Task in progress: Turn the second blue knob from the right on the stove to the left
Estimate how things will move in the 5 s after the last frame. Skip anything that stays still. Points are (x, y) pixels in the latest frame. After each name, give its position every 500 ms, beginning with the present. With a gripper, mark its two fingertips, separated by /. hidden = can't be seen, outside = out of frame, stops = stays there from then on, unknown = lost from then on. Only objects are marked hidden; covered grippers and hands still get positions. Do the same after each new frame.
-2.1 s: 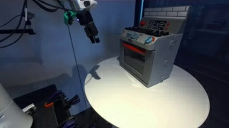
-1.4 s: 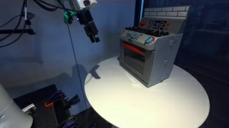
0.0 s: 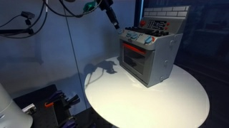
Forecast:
gripper: (118, 28)/(118, 25) (122, 32)/(123, 27) (122, 32)/(123, 27) (125, 32)/(127, 26) (128, 35)/(130, 27) (130, 36)/(131, 28) (131, 36)/(132, 27) (132, 36)/(133, 27) (133, 36)/(134, 27) stops

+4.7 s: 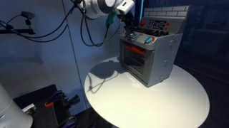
gripper: (134, 36)/(135, 27) (134, 36)/(135, 27) (135, 36)/(135, 28) (135, 36)/(136, 28) (136, 35)/(136, 29) (136, 36)/(137, 30) (137, 37)/(137, 33) stops

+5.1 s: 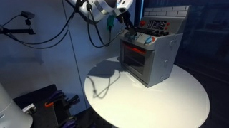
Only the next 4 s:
gripper: (137, 36)/(136, 33) (139, 32)/(138, 31) (141, 32)/(140, 31) (135, 35)/(134, 34) (129, 34)/(126, 32) (119, 35)/(116, 33) (104, 35)/(102, 34) (96, 35)/(95, 34) (96, 35)/(95, 34)

